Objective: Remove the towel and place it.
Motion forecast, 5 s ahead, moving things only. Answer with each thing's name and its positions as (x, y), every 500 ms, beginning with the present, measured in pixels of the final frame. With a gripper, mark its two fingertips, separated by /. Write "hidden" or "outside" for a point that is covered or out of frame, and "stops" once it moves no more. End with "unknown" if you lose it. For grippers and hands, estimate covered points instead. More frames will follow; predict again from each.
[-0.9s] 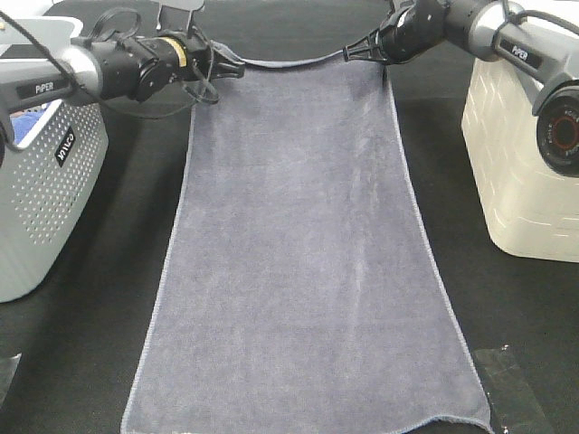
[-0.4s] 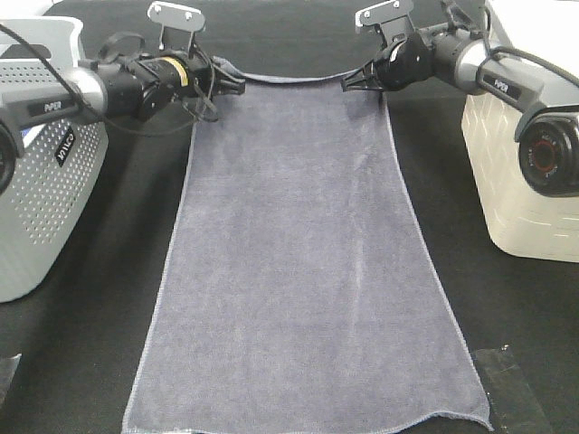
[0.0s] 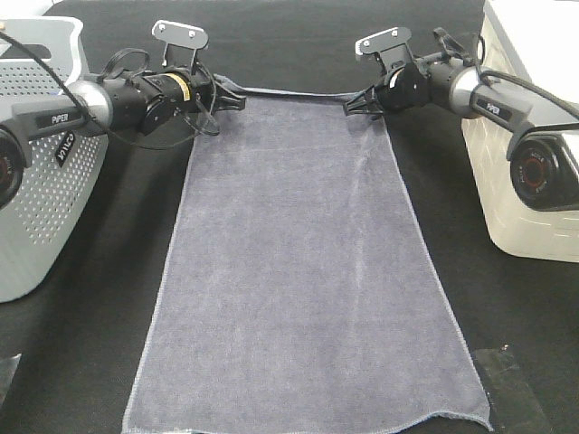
left gripper: (223, 87)/(223, 89) (228, 87)/(220, 105) (229, 68)/(221, 92) outside outside outside outside outside outside outside outside
right gripper: (368, 103)/(368, 106) (366, 93)/(370, 114) (365, 83)/(370, 110) (367, 36)/(374, 68) outside outside outside outside outside outside outside

